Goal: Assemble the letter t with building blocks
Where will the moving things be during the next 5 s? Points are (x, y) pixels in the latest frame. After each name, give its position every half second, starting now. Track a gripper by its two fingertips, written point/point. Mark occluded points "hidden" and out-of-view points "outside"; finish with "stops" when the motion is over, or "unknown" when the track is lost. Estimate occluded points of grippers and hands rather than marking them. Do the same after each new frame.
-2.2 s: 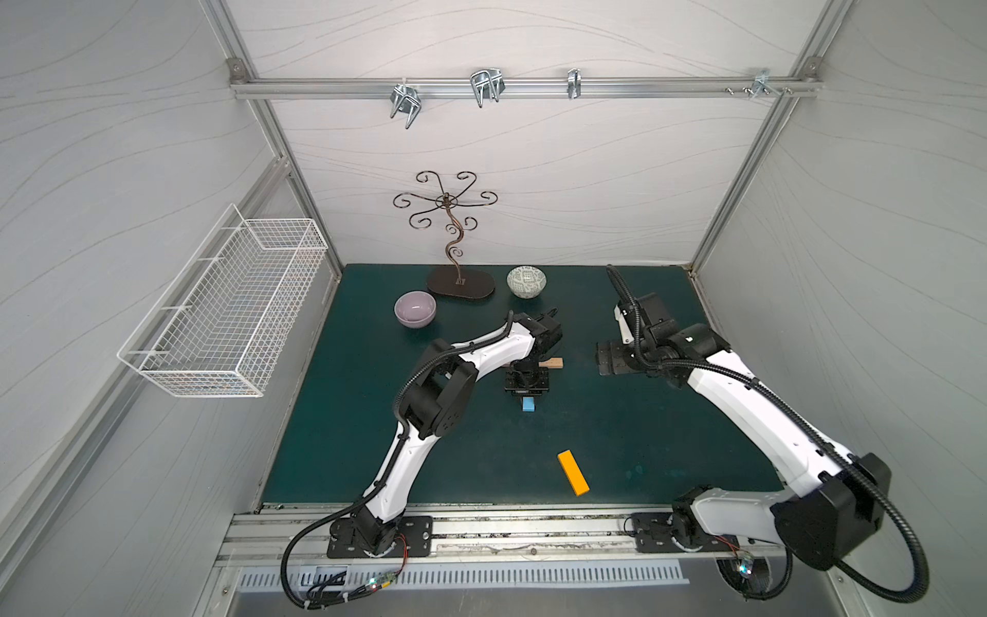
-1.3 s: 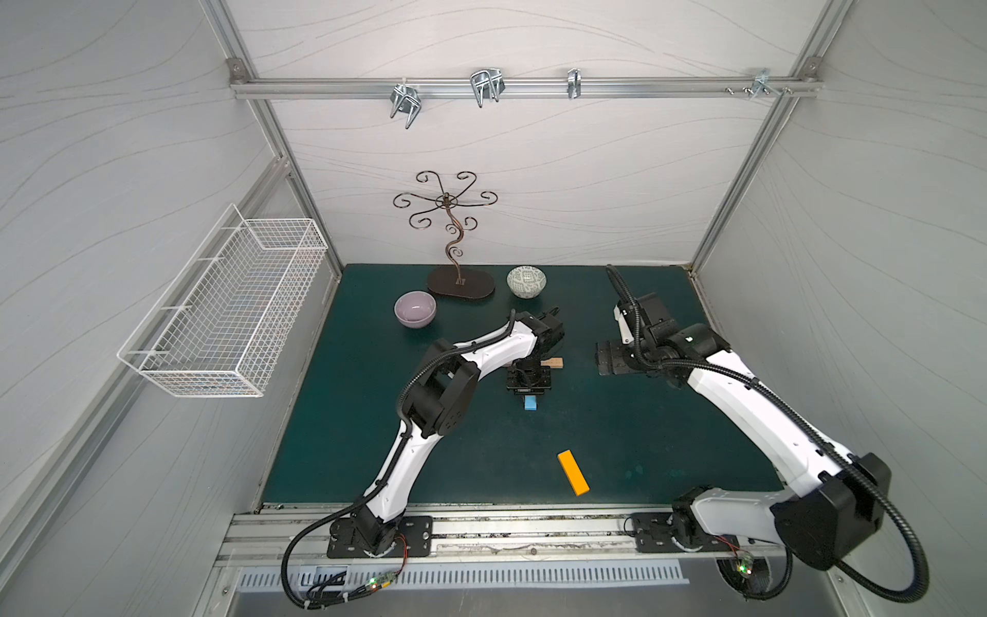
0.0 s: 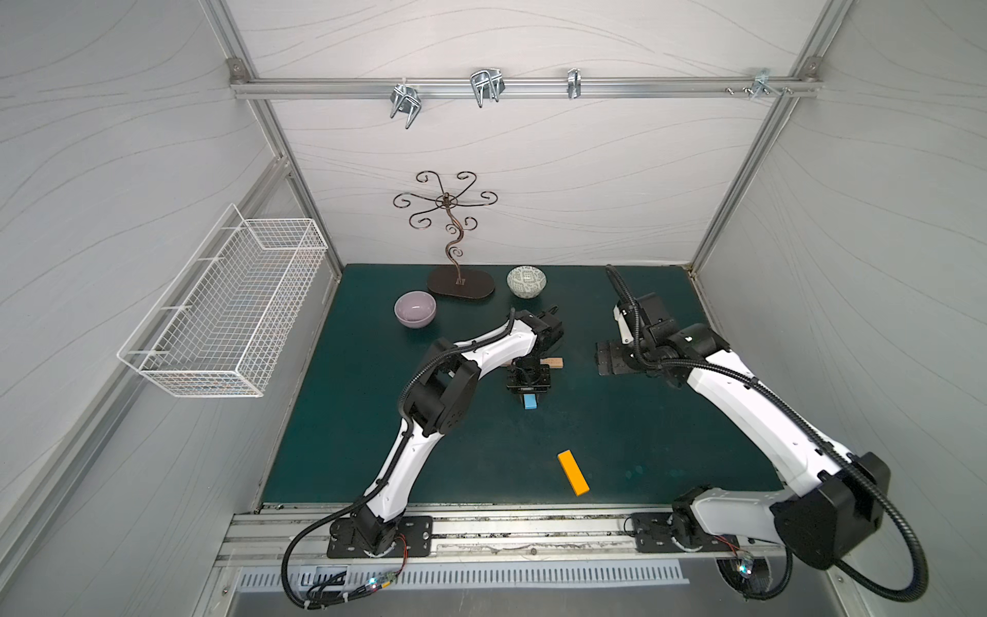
left gripper: (521, 393)/(537, 392) (521, 393)/(536, 392) (521, 392)/(535, 392) (521, 392)/(535, 392) (521, 392)/(535, 392) (521, 392)/(536, 392) (519, 392)/(539, 392) (509, 393)/(552, 392) (455, 359)/(497, 346) (421, 387)/(461, 370) (425, 387)/(466, 368)
right gripper: (601, 373)/(600, 346) (601, 373)/(599, 346) (600, 373)/(598, 346) (600, 373)/(598, 346) (600, 373)/(598, 346) (600, 373)/(598, 346) (600, 374)/(599, 346) (601, 375)/(600, 347) (561, 443)/(594, 429) (558, 477)/(594, 461) (558, 477)/(594, 461)

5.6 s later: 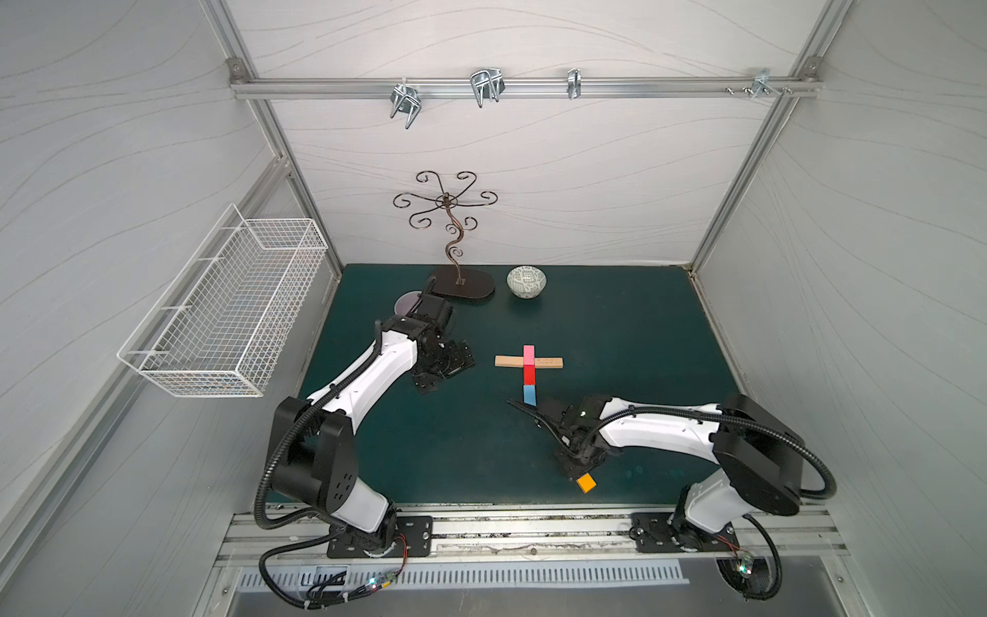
long orange block: (577, 472) (575, 447) (571, 387) (568, 392) (563, 398) (558, 396) stops
left gripper: (426, 387)/(467, 367) (426, 387)/(468, 368) (426, 387)/(469, 369) (418, 387)/(460, 367) (419, 389)/(461, 369) (419, 389)/(461, 369) (419, 389)/(461, 369) (419, 389)/(461, 369) (416, 379)/(456, 360) (407, 356)/(443, 338) (375, 367)/(404, 358)
right gripper: (569, 475)/(585, 466) (568, 450)/(582, 440) (566, 392)/(577, 381) (566, 398)/(571, 384) (563, 404)/(566, 390) (558, 403)/(559, 389) (556, 404)/(557, 390) (555, 406)/(555, 388) (567, 392)/(563, 370) (595, 350)/(581, 332) (635, 367)/(632, 342)

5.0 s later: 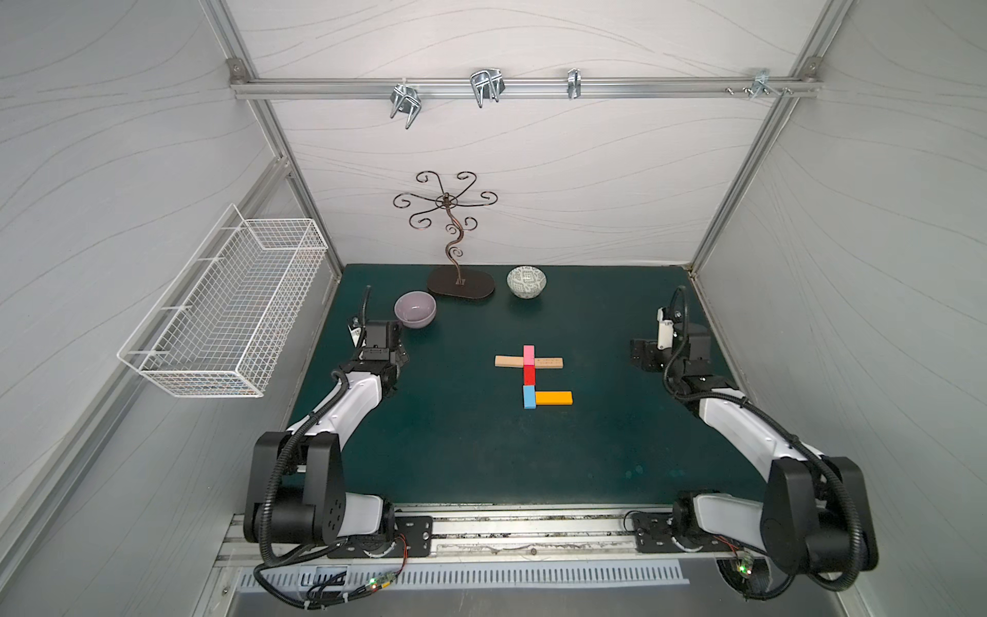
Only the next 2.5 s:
left gripper: (375, 367)/(404, 358) (365, 374)/(407, 365) stops

